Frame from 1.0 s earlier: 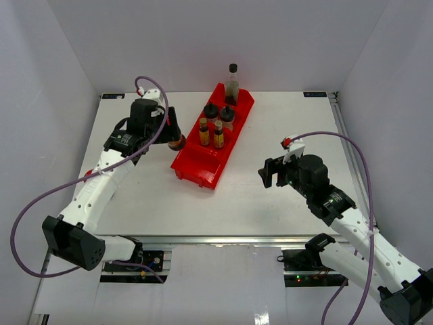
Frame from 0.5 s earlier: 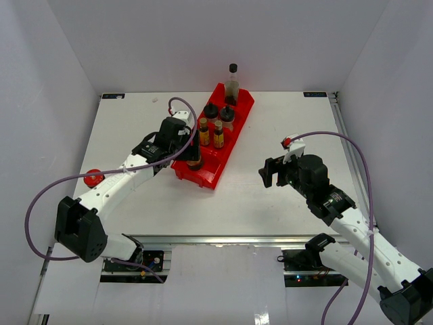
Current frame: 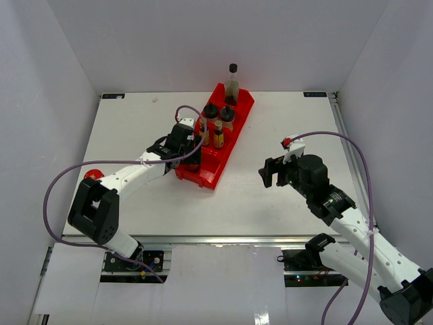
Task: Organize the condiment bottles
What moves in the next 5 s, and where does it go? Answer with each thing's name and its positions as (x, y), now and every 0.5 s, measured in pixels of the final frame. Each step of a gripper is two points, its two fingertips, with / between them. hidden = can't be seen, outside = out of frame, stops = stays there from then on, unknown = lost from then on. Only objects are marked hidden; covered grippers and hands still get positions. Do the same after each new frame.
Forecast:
red-lidded sauce jar: (100, 184) (100, 184) (100, 184) (100, 184) (100, 184) (100, 184) (100, 184) (100, 184) (100, 184) (101, 183) (113, 171)
robot's left gripper: (181, 156)/(198, 157) (180, 153)/(197, 154) (180, 153)/(197, 154) (178, 146)/(199, 146) (172, 137)/(194, 134) (116, 156)/(132, 140) (80, 184)/(91, 163) (86, 186)/(98, 166) (91, 190)/(102, 172) (92, 188)/(102, 173) (104, 177)/(119, 165)

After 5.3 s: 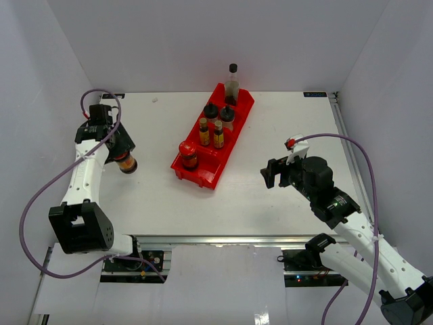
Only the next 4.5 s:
red-lidded sauce jar: (124, 160) (165, 150) (194, 149) (208, 157) (209, 161) stops
robot's left gripper: (113, 159)/(130, 150) (154, 134)/(174, 131) (193, 149)/(213, 152) (199, 151)/(217, 154) (200, 156)/(218, 159) (200, 160)/(217, 163) (199, 159)/(217, 161) (197, 151)/(219, 154) (195, 140)/(219, 142) (173, 150)/(196, 151)

